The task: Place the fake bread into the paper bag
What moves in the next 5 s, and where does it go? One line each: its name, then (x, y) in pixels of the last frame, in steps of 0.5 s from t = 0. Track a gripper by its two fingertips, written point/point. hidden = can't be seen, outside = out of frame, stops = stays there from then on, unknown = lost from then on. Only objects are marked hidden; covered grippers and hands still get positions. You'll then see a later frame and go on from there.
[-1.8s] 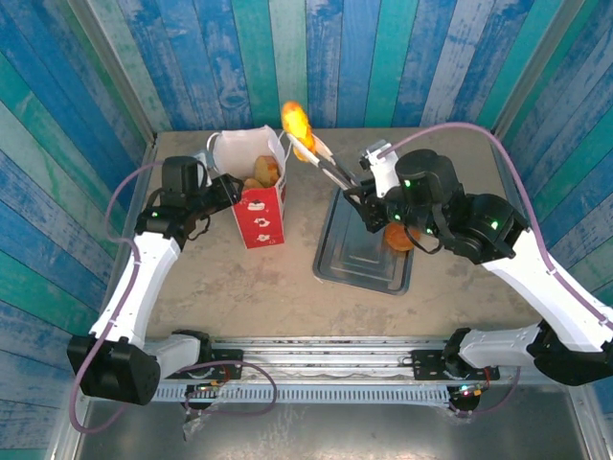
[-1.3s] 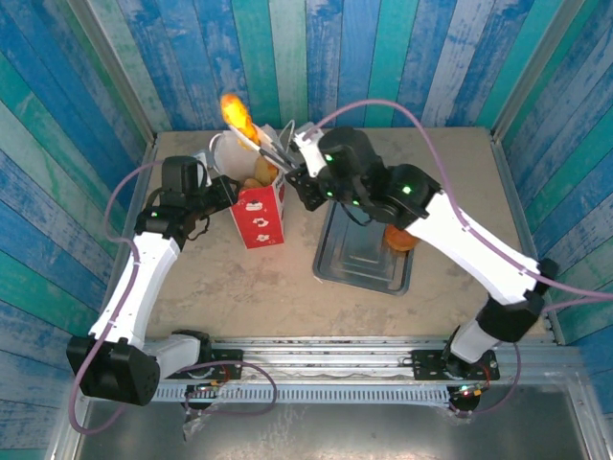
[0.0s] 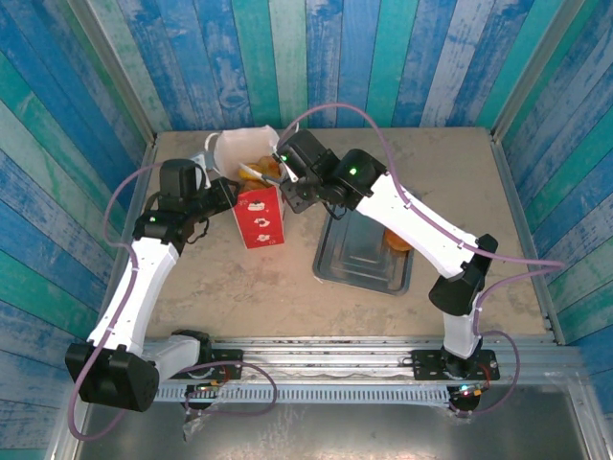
yellow fake croissant: (253, 172) (239, 173) stops
round orange-brown fake bun: (401, 236) (401, 236) (401, 236) (401, 236) (401, 236) (401, 236) (401, 236) (401, 236) (401, 235) (401, 223) (359, 193)
metal tongs with white tips: (275, 176) (274, 168) (295, 158) (365, 186) (396, 207) (399, 225) (401, 240) (401, 241) (401, 241) (402, 231) (370, 208)
robot's left gripper: (227, 191)/(239, 186) (224, 190)/(239, 184) (216, 188)/(240, 180) (196, 185)/(229, 175) (193, 188)/(224, 178) (193, 190)/(225, 179) (194, 191)/(225, 180) (194, 191)/(225, 180) (193, 191)/(225, 180) (190, 192)/(222, 180) (191, 191)/(217, 176)
robot's right gripper: (287, 193)/(301, 184) (288, 187)/(302, 178) (311, 184)/(326, 176) (374, 201)/(390, 197) (409, 250)/(425, 247) (409, 256)/(426, 253) (407, 256)/(425, 253) (407, 259)/(425, 255) (408, 260)/(423, 257) (409, 250)/(422, 247) (402, 218)/(415, 216)

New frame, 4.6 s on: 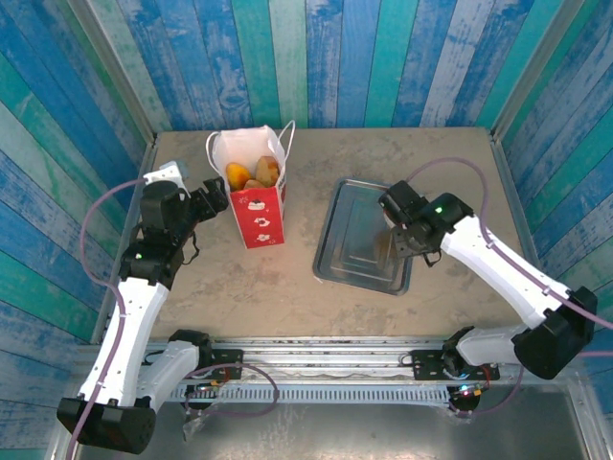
yellow fake croissant: (238, 176) (238, 176) (238, 176) (238, 176) (238, 176) (238, 176) (242, 173) (249, 170) stops
round orange-brown fake bun: (400, 219) (349, 186) (298, 153) (246, 120) (254, 148) (258, 161) (266, 166) hidden hidden hidden hidden
metal tongs with white tips: (402, 228) (362, 203) (322, 178) (282, 153) (278, 168) (277, 174) (276, 174) (285, 160) (313, 148) (339, 169) (360, 211)
robot's left gripper: (190, 192)/(221, 180) (195, 188)/(221, 173) (205, 167)/(226, 153) (207, 161)/(220, 152) (208, 158)/(216, 152) (211, 156)/(218, 151) (220, 152)/(222, 150) (227, 148)/(227, 148) (234, 149)/(238, 145) (210, 155)/(233, 141) (189, 156)/(217, 148)
robot's right gripper: (408, 245)/(422, 242) (400, 212)/(413, 210) (370, 188)/(382, 183) (299, 178)/(310, 170) (292, 190)/(303, 182) (295, 198)/(309, 188) (295, 195)/(311, 184) (301, 183)/(318, 172) (324, 174)/(341, 167) (361, 176)/(381, 171) (374, 226)/(392, 223)

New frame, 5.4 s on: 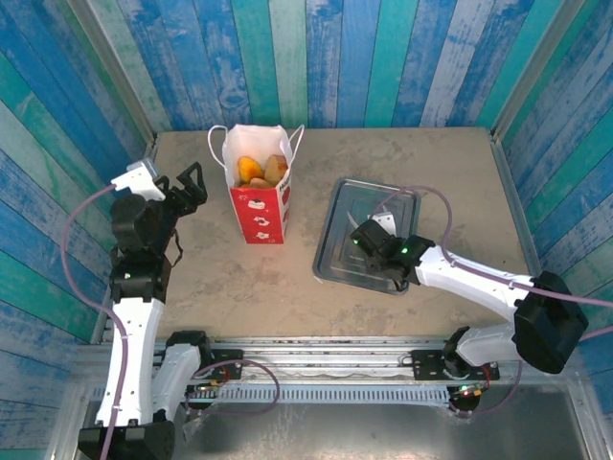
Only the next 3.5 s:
metal tongs with white tips: (377, 243) (379, 250) (381, 257) (382, 261) stops
robot's left gripper: (168, 177)/(198, 165) (162, 183)/(192, 169) (161, 185)/(191, 170) (159, 185)/(188, 170) (153, 199)/(183, 181) (158, 215)/(188, 199) (170, 217)/(201, 206) (183, 215)/(214, 209)
robot's right gripper: (375, 250)/(391, 247) (378, 269)/(396, 267) (374, 280)/(396, 278) (373, 274)/(403, 272) (415, 219)/(456, 226) (448, 231)/(486, 242) (436, 222)/(472, 225) (427, 207)/(464, 207)

